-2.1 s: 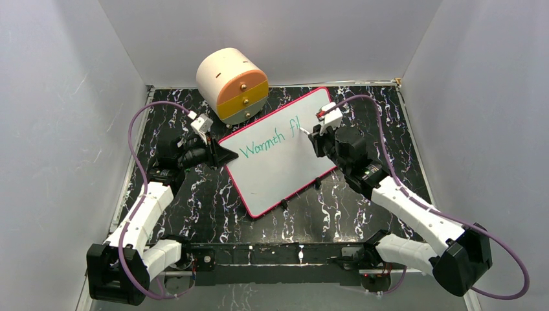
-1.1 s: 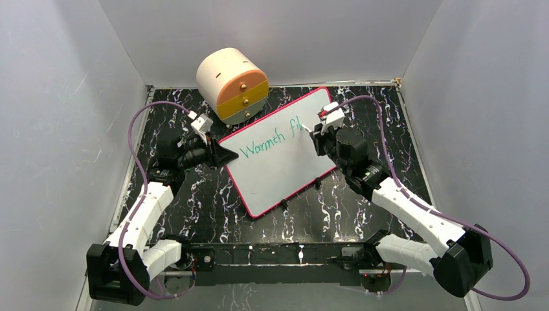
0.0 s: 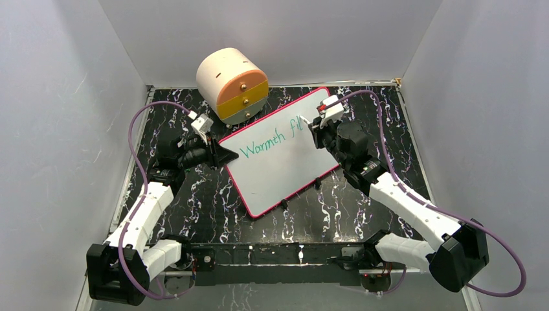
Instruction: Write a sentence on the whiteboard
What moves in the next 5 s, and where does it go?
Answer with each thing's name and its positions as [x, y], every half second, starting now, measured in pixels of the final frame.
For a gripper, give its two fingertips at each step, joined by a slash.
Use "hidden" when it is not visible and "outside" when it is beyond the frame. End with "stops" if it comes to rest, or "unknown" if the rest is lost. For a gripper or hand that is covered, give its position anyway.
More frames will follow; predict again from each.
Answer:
robot's right gripper: [311, 123]/[312, 122] [311, 126]/[313, 125] [314, 133]/[315, 132] [315, 134]/[317, 133] [316, 130]/[318, 129] [316, 126]/[318, 126] [315, 125]/[317, 125] [314, 125]/[316, 125] [314, 128]/[316, 128] stops

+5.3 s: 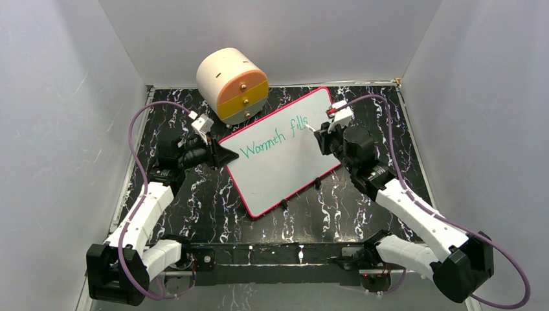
white marker pen: [317, 132] [306, 146] [296, 161] [286, 171] [277, 176] [273, 178] [272, 177] [270, 178] [267, 179] [267, 180] [271, 177]
robot's right gripper: [317, 131]/[318, 130] [315, 137]/[316, 136] [297, 157]/[299, 156] [285, 173]/[286, 172] [277, 178]/[279, 177] [273, 178]/[274, 177] [273, 178]/[274, 177] [271, 178]/[272, 177] [269, 178]/[270, 177] [271, 179]/[272, 178] [273, 177]/[275, 176]

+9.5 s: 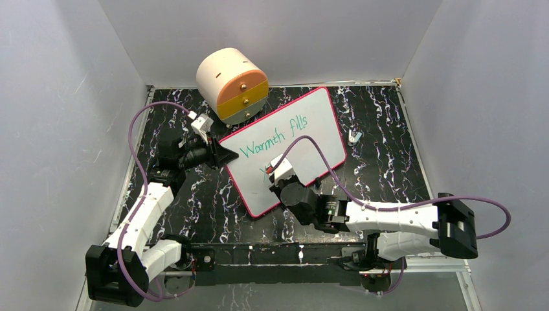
white marker pen: [274, 175] [274, 176] [276, 174] [277, 173] [278, 173] [280, 173] [281, 172] [281, 172] [282, 171] [284, 170] [286, 168]
robot's right gripper: [276, 175]/[277, 174] [278, 177]/[280, 176] [281, 174]/[282, 173] [279, 172]/[280, 171] [277, 173]/[278, 172] [281, 172]/[283, 171] [283, 170]/[284, 169] [282, 170]/[284, 169] [284, 174]/[286, 173] [288, 171]/[289, 170] [287, 166]/[288, 165]

